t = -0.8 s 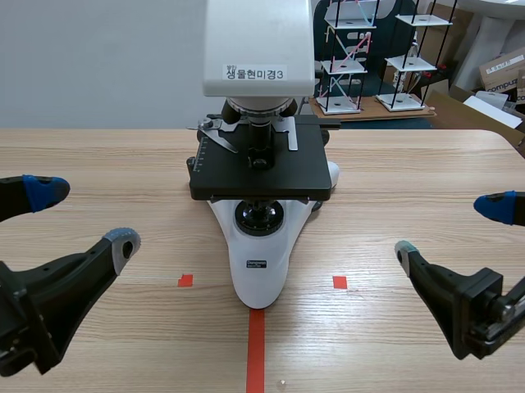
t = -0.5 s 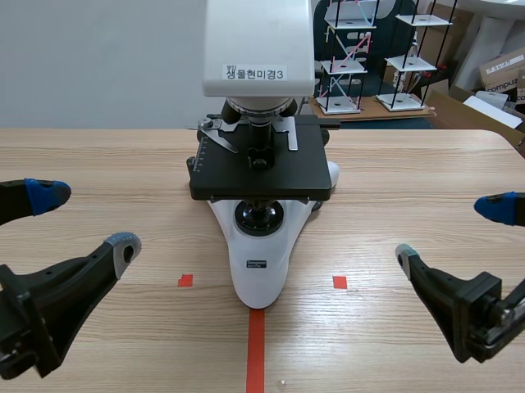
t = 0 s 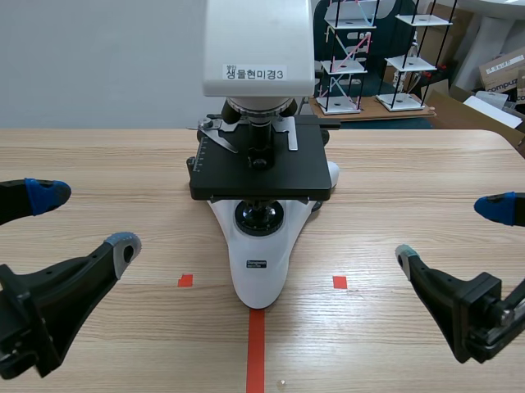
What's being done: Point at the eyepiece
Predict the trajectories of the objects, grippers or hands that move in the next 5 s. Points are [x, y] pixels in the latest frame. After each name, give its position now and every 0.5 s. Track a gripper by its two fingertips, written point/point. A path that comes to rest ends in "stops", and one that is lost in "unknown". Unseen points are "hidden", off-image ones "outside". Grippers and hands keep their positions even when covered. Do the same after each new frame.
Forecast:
right gripper: [476, 205]/[400, 249] [451, 190]/[431, 199] outside outside outside outside outside outside outside outside outside

